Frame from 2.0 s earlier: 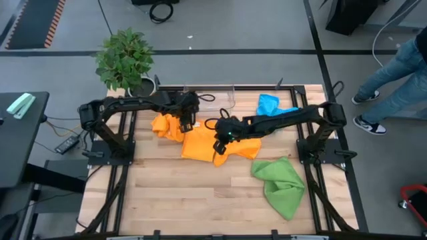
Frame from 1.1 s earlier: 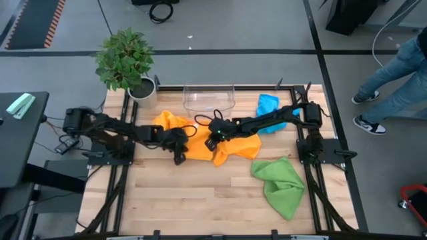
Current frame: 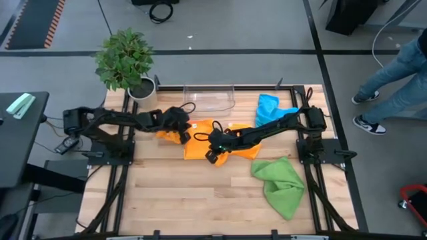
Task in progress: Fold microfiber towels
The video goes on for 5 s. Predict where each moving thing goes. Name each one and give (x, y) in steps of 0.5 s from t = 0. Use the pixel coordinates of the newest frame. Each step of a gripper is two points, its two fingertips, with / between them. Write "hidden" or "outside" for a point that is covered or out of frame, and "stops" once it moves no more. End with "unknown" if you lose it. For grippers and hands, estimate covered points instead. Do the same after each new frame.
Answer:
folded orange towel: (200, 140) (200, 140) (200, 140) (200, 140) (200, 140) (200, 140) (200, 140) (191, 141) (182, 142) (179, 142) (179, 140)
orange microfiber towel: (170, 127) (168, 127) (168, 128) (167, 128) (165, 132) (159, 151) (160, 192) (160, 195) (159, 197) stops
robot's left gripper: (191, 127)/(191, 127) (186, 124)/(186, 124) (188, 120)/(188, 120) (169, 122)/(171, 133) (171, 132)/(166, 141) (163, 165)/(163, 166) (154, 217)/(153, 218) (146, 226)/(145, 227) stops
robot's right gripper: (210, 147)/(211, 146) (210, 150)/(211, 149) (211, 140)/(212, 139) (223, 132)/(224, 131) (229, 136)/(230, 134) (230, 134)/(230, 133) (208, 147)/(209, 146) (196, 148)/(197, 147) (185, 148)/(185, 147) (201, 134)/(202, 132) (198, 133)/(199, 132)

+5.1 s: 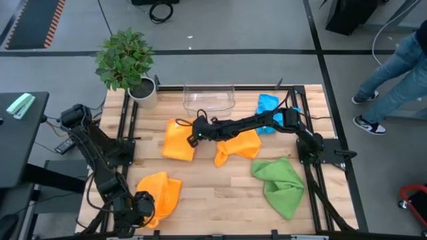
orange microfiber towel: (159, 198) (164, 194) (169, 191) (192, 189) (234, 187) (238, 188) (239, 184) (239, 179) (240, 175) (241, 171) (241, 169)
robot's left gripper: (143, 226)/(143, 226) (144, 225)/(144, 226) (156, 202)/(156, 202) (202, 184)/(202, 184) (244, 178)/(244, 178) (245, 188)/(245, 188) (245, 188)/(245, 188) (227, 184)/(228, 194) (208, 181)/(210, 192) (236, 192)/(235, 201) (239, 187)/(237, 197)
robot's right gripper: (195, 131)/(197, 130) (199, 127)/(200, 126) (239, 141)/(240, 140) (269, 161)/(270, 160) (267, 166)/(267, 159) (257, 177)/(255, 168) (250, 182)/(248, 176) (256, 160)/(256, 160) (258, 152)/(258, 152) (258, 139)/(258, 139) (260, 138)/(260, 138)

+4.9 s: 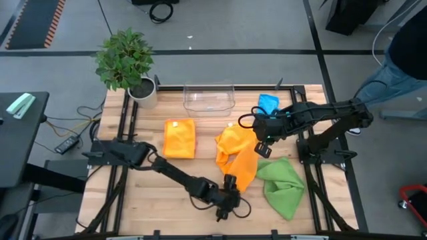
orange microfiber towel: (242, 169) (240, 167) (228, 173) (209, 158) (213, 179) (217, 183) (217, 181) (218, 180) (219, 179) (218, 170) (213, 153)
robot's left gripper: (239, 189)/(237, 200) (233, 189)/(233, 189) (212, 175)/(212, 176) (186, 153)/(186, 154) (189, 191)/(189, 191) (175, 186)/(177, 194) (205, 182)/(205, 194) (222, 193)/(218, 202) (219, 193)/(216, 199) (223, 185)/(223, 186) (197, 144)/(197, 145)
robot's right gripper: (260, 138)/(260, 138) (260, 138)/(260, 138) (256, 156)/(256, 156) (252, 141)/(253, 141) (260, 171)/(260, 171) (247, 163)/(247, 163) (246, 154)/(246, 154) (246, 152)/(246, 152) (246, 153)/(246, 153) (246, 154)/(247, 154) (243, 131)/(243, 131)

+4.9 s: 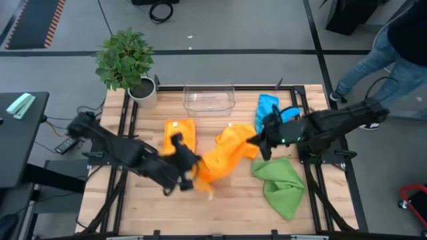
orange microfiber towel: (217, 162) (202, 141) (207, 197) (206, 195) stops
robot's left gripper: (203, 156)/(203, 156) (183, 153)/(183, 153) (193, 227)/(193, 227) (191, 228)/(191, 235) (183, 214)/(185, 221) (197, 209)/(196, 213) (196, 208)/(194, 213) (195, 207)/(191, 213) (203, 201)/(197, 212) (201, 211)/(200, 213) (193, 212)/(193, 212)
robot's right gripper: (246, 142)/(246, 141) (240, 135)/(240, 135) (254, 199)/(254, 199) (233, 176)/(233, 175) (225, 170)/(226, 170) (224, 166)/(225, 165) stops

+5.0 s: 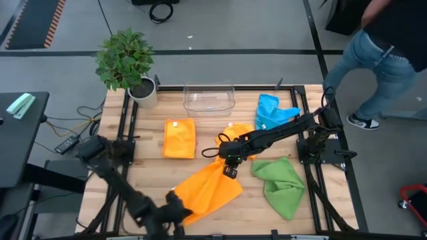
robot's left gripper: (193, 212)/(193, 212) (186, 206)/(186, 206) (180, 208)/(180, 208) (179, 206)/(183, 212) (184, 211)/(185, 220) (191, 205)/(187, 215) (191, 205)/(187, 213) (194, 203)/(194, 204) (177, 195)/(178, 195) (170, 197)/(175, 201) (191, 198)/(193, 207)
robot's right gripper: (227, 165)/(227, 164) (224, 166)/(224, 165) (224, 167)/(224, 166) (220, 164)/(222, 160) (232, 189)/(233, 182) (226, 187)/(228, 182) (230, 183)/(230, 183) stops

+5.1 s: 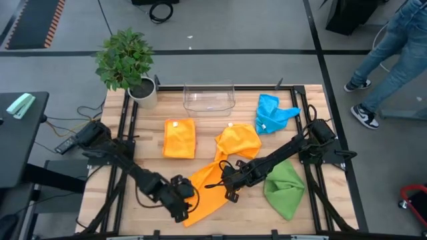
robot's left gripper: (190, 197)/(192, 206) (188, 193)/(189, 200) (185, 197)/(186, 197) (175, 188)/(176, 189) (168, 181)/(174, 190) (194, 202)/(194, 212) (192, 201)/(192, 213) stops
robot's right gripper: (229, 184)/(229, 184) (229, 184)/(229, 184) (228, 184)/(228, 184) (228, 184)/(228, 184) (229, 186)/(229, 186) (225, 186)/(225, 184) (226, 186)/(222, 180) (226, 187)/(222, 181) (221, 183)/(221, 182) (218, 169)/(218, 168) (221, 168)/(222, 163)

